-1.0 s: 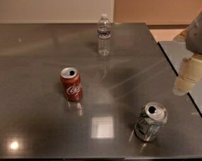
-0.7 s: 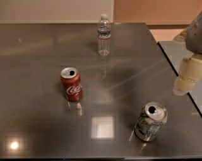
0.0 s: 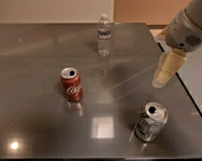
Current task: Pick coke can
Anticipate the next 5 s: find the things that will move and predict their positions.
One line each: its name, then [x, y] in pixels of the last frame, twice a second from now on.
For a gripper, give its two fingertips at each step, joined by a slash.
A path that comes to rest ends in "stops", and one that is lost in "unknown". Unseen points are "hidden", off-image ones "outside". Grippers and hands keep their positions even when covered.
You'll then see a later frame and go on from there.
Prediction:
red Coca-Cola can: [72, 84] [72, 84] [72, 84] [72, 84] [72, 84] [72, 84] [72, 84] [71, 84] [71, 83] [74, 76] [78, 66]
robot gripper: [156, 85]/[155, 39] [136, 84]/[137, 40] [117, 88]/[119, 44] [98, 92]/[100, 47] [85, 95]/[88, 52] [77, 99]/[82, 57] [71, 101]/[76, 59] [66, 96]/[71, 67] [64, 89]/[68, 73] [67, 81]/[71, 65] [72, 71]/[76, 53]

